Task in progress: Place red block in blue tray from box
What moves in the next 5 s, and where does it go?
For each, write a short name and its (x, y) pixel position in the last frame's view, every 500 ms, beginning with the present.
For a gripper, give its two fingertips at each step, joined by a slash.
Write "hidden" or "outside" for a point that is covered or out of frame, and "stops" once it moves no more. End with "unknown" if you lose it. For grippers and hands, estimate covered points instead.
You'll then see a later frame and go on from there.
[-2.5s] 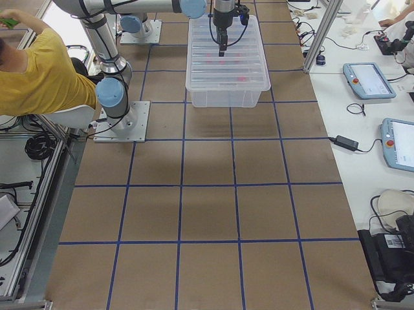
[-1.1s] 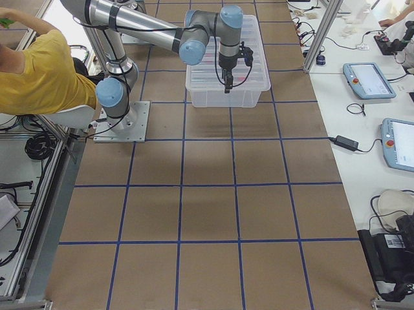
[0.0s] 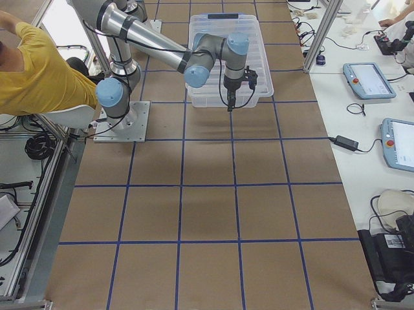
clear plastic box lid: (228, 57) (228, 60) (228, 64) (228, 67) (228, 68) (228, 69) (228, 69) (228, 71) (228, 73) stops
robot's left gripper: outside outside outside outside outside/(207, 2) (228, 10)/(214, 11) (232, 24)/(217, 24) (232, 29)/(218, 29) (232, 32)/(217, 33) (233, 36)/(219, 37) (233, 39)/(220, 40)
robot's right gripper: (229, 96)/(230, 110) (230, 100)/(230, 114) (229, 103)/(229, 117) (228, 109)/(229, 124) (228, 110)/(229, 125) (228, 110)/(229, 124) (228, 111)/(228, 125) (227, 112)/(229, 126) (226, 116)/(227, 130) stops

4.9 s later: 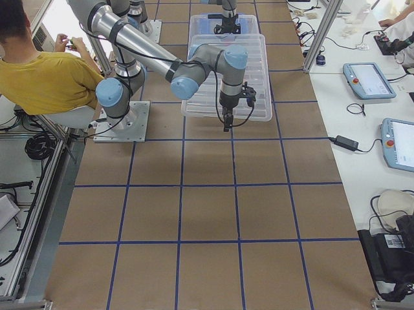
red block: hidden hidden hidden hidden hidden (230, 16) (228, 12) (224, 5) hidden hidden hidden
robot's left gripper: (233, 39)/(219, 39) (233, 41)/(219, 42) (231, 42)/(218, 42) (227, 42)/(223, 42) (230, 39)/(226, 39) (231, 24)/(227, 25) (233, 3)/(229, 4) (225, 5)/(223, 6) (221, 16)/(221, 18) (221, 17)/(222, 20) (223, 1)/(225, 7)
robot's right gripper: (225, 116)/(226, 131) (225, 115)/(226, 130) (224, 114)/(226, 129) (224, 114)/(225, 129) (223, 114)/(224, 129) (222, 115)/(224, 130) (222, 116)/(225, 130) (222, 115)/(227, 130) (229, 111)/(234, 126) (230, 112)/(235, 126) (222, 122)/(227, 137)

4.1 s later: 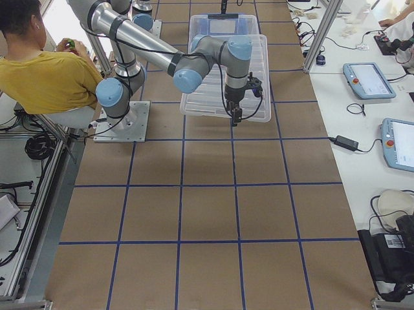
clear plastic box lid: (227, 75) (227, 75) (227, 75) (227, 74) (228, 71) (229, 68) (229, 63) (229, 59) (229, 57) stops
robot's left gripper: (221, 16)/(221, 18) (221, 16)/(222, 19) outside/(225, 5) outside outside stops
robot's right gripper: (229, 111)/(234, 126) (229, 113)/(234, 127) (222, 123)/(226, 138) (221, 124)/(225, 139) (224, 118)/(227, 134) (226, 112)/(229, 128) (226, 108)/(230, 123) (226, 103)/(231, 118) (224, 101)/(229, 116) (224, 99)/(229, 114) (224, 96)/(229, 111)

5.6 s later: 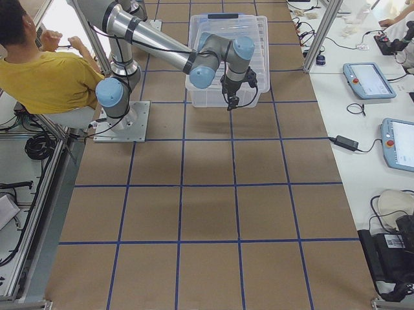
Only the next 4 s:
robot's right gripper: (223, 95)/(229, 109) (223, 93)/(229, 108) (224, 92)/(230, 107) (226, 92)/(233, 107) (230, 91)/(237, 106) (236, 70)/(240, 85) (224, 40)/(227, 52) (221, 43)/(225, 55) (221, 43)/(225, 55)

